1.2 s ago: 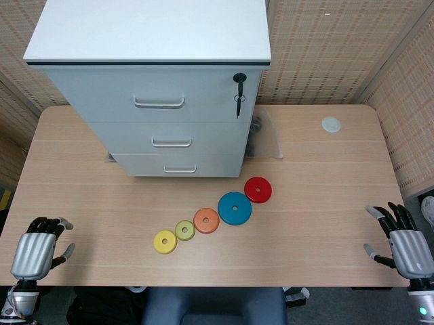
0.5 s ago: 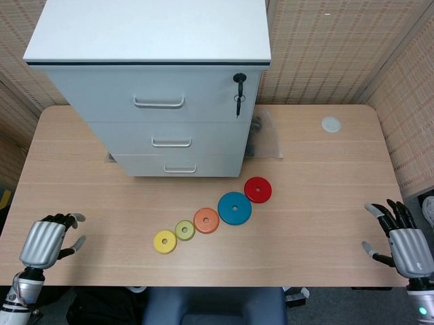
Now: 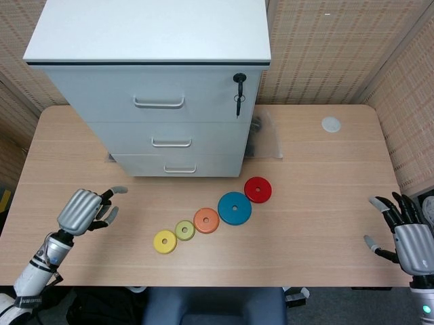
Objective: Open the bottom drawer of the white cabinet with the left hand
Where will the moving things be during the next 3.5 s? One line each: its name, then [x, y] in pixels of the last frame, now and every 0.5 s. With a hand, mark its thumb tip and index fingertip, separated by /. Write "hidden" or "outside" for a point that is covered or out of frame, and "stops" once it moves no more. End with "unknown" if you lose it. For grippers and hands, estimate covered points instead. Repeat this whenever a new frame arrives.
white cabinet drawer with handle: [178, 165] [178, 165] [178, 165] [178, 165] [178, 166] [178, 170] [177, 176] [177, 183]
left robot hand: [117, 208]/[127, 190] [153, 190]/[167, 170] [165, 188]/[180, 170] [171, 188]/[184, 170] [172, 190]/[185, 172] [169, 196]/[182, 180] [162, 208]/[176, 191] [159, 221]/[173, 205]
right robot hand: [365, 236]/[370, 198] [366, 236]/[371, 198] [373, 238]/[377, 201] [378, 241]/[383, 203] stops

